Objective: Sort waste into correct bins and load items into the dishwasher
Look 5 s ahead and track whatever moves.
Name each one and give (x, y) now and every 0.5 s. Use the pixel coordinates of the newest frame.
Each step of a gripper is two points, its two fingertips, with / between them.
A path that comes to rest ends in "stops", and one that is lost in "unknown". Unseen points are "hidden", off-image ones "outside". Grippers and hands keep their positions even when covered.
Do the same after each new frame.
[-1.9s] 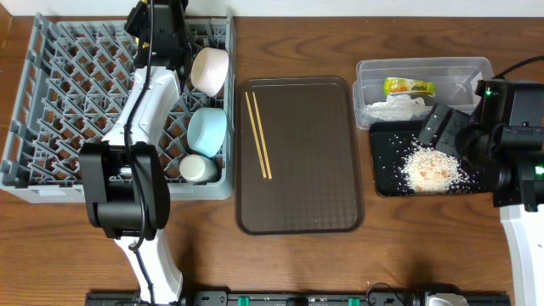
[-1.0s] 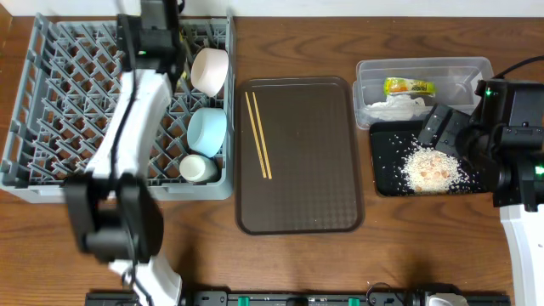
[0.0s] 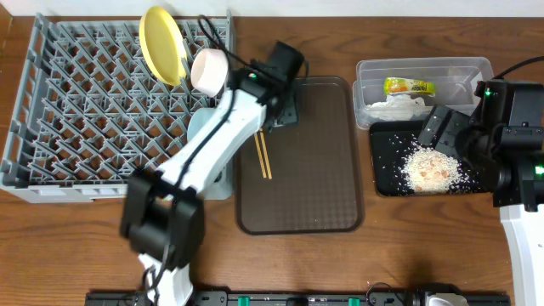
yellow plate: (162, 45) (162, 45) (162, 45) (162, 45) (162, 45) (162, 45) (162, 45) (162, 45) (162, 45) (165, 45) (168, 28)
wooden chopstick: (262, 135) (262, 135) (262, 135) (262, 135) (262, 135) (262, 135) hidden hidden hidden (150, 112) (157, 116)
left gripper: (258, 117)/(278, 124) (257, 127)/(274, 133) (257, 128)/(271, 133) (257, 128)/(268, 131) (258, 128)/(265, 130) (258, 128)/(263, 130) (247, 120)/(252, 122) (234, 110)/(238, 112) (220, 100)/(224, 102) (157, 101)/(162, 101) (155, 107)/(159, 107)

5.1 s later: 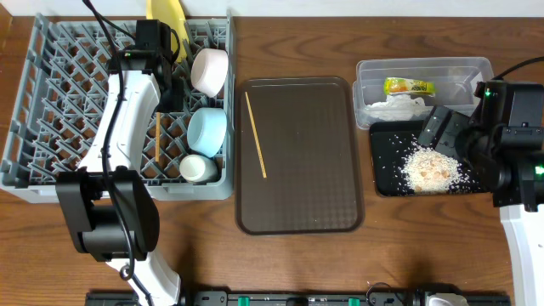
wooden chopstick: (158, 116) (170, 121) (182, 126) (182, 126) (182, 126) (182, 126) (182, 126) (182, 126) (182, 126) hidden (182, 126)
wooden chopstick: (256, 135) (256, 135) (256, 135) (256, 135) (256, 135) (256, 135) (256, 135) (258, 134) (264, 133) hidden (152, 117)
left gripper: (156, 108)/(161, 108) (166, 109)/(172, 110) (176, 110)/(184, 111) (220, 119)/(233, 123) (254, 128)/(271, 135) (251, 132)/(265, 138) (252, 132)/(261, 136) (255, 132)/(261, 134) (262, 131)/(266, 133) (234, 116)/(238, 117) (175, 111)/(179, 112)

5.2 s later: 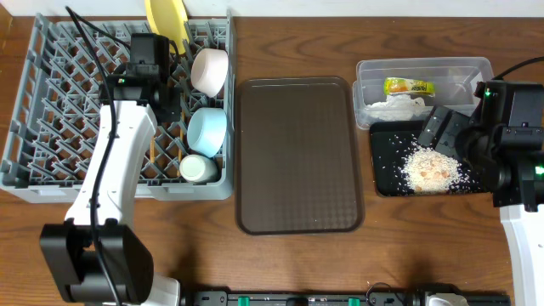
wooden chopstick: (152, 117) (170, 121) (170, 128) stops
left gripper: (150, 114)/(155, 114) (167, 117)/(172, 117) (152, 116)/(164, 116) (150, 135)/(165, 132) (153, 138)/(167, 134) stops
right gripper: (421, 141)/(436, 107) (421, 141)/(436, 107) (421, 141)/(436, 107) (421, 141)/(436, 107) (421, 141)/(436, 107) (424, 136)/(446, 109) (435, 125)/(483, 130) (415, 162)/(463, 172) (403, 171)/(450, 172) (398, 174)/(445, 172) (397, 173)/(445, 172)

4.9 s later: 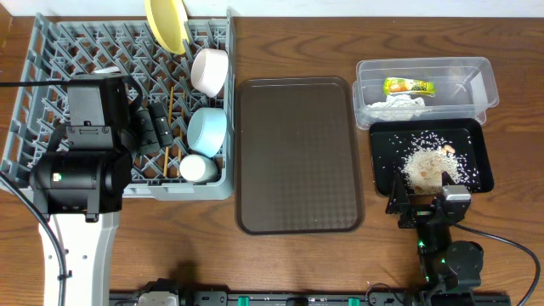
left gripper: (156, 139)/(169, 135) (156, 139)/(169, 135) (115, 128)/(165, 126) (125, 175)/(177, 162) (130, 176)/(179, 165) stops

